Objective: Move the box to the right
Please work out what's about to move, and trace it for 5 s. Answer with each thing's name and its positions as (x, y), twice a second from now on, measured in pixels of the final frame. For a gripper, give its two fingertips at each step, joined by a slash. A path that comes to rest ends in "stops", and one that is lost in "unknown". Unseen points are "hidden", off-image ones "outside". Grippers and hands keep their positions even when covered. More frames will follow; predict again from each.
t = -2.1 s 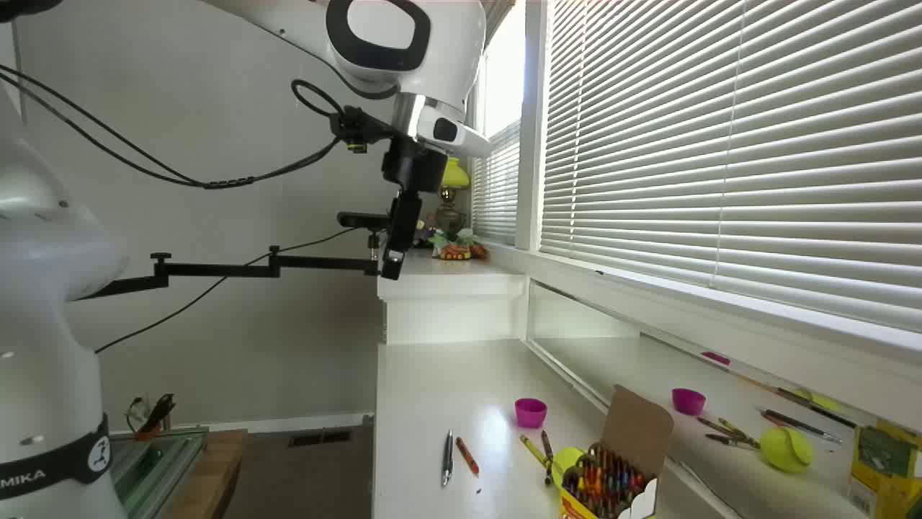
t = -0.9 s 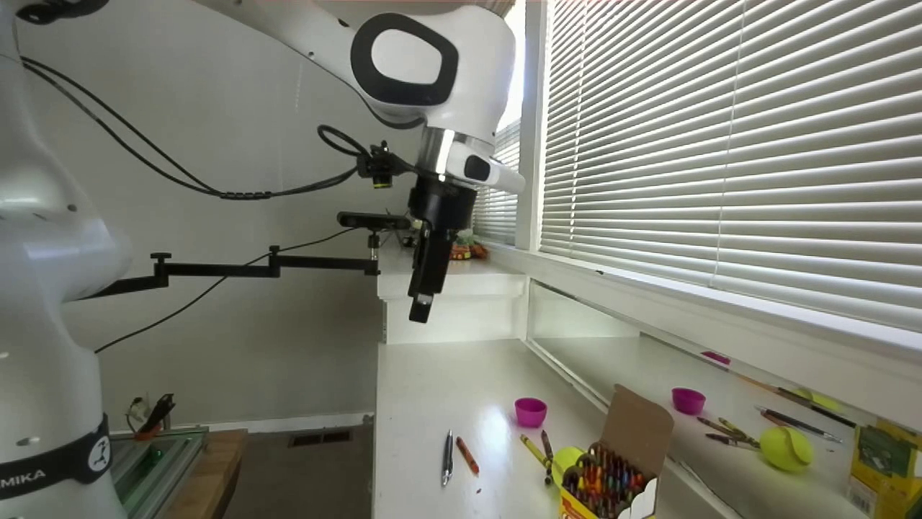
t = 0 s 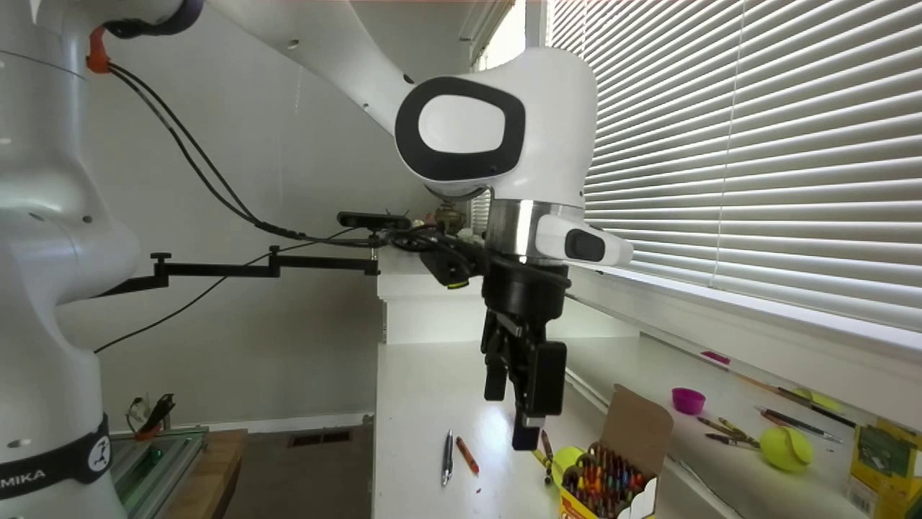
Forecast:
gripper: (523, 447)/(495, 403) (525, 454)/(497, 409) (564, 479)/(520, 432) (610, 514)/(539, 467) outside/(556, 487) outside/(562, 482) outside/(572, 482) outside/(570, 482) outside/(570, 484) (642, 517)/(580, 467) (638, 513)/(577, 464)

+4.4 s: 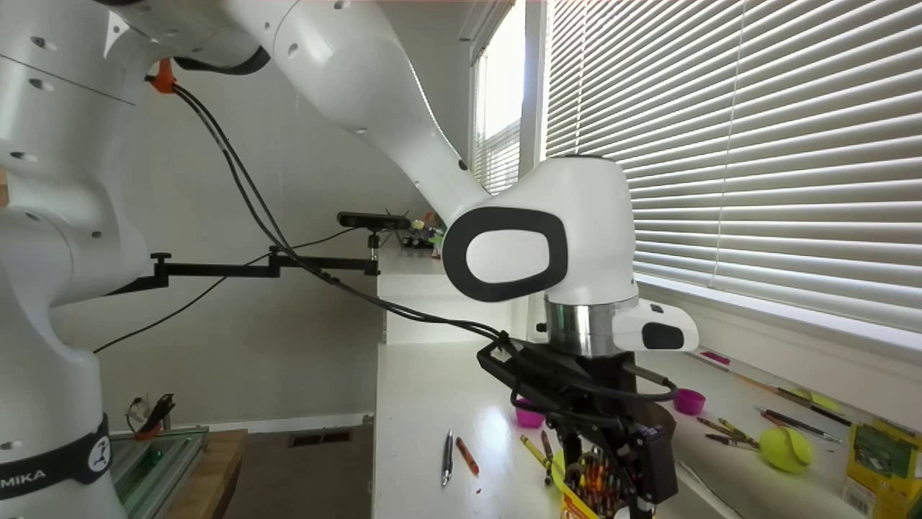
yellow crayon box: (612, 482) (613, 482) (613, 482) (614, 482) (616, 483) (621, 486) (628, 487) (654, 500) (708, 512) (749, 516) hidden
gripper: outside/(576, 474) (642, 511)/(580, 462) (632, 517)/(572, 467) outside/(567, 491) outside/(574, 498) outside/(585, 505) outside/(589, 507) outside outside outside outside

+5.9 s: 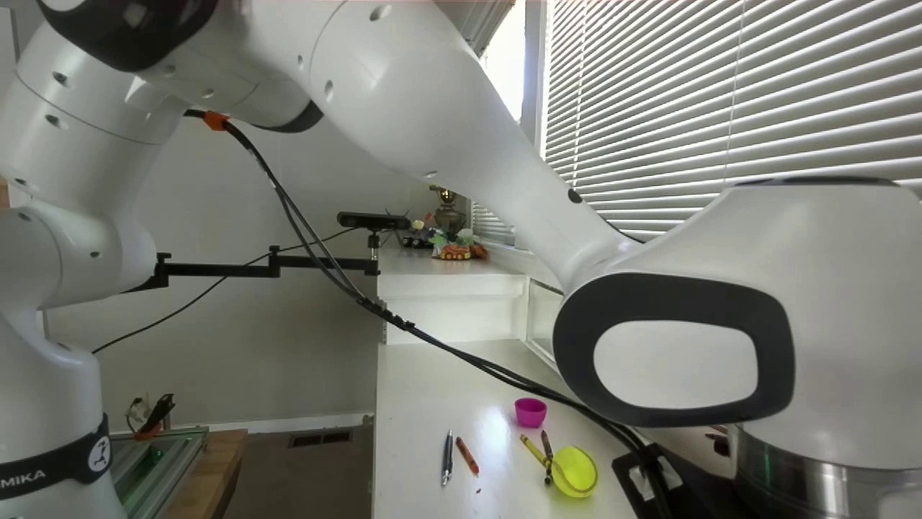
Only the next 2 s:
gripper: outside outside outside/(740, 488) (680, 427)/(627, 398) (615, 400)/(581, 377)

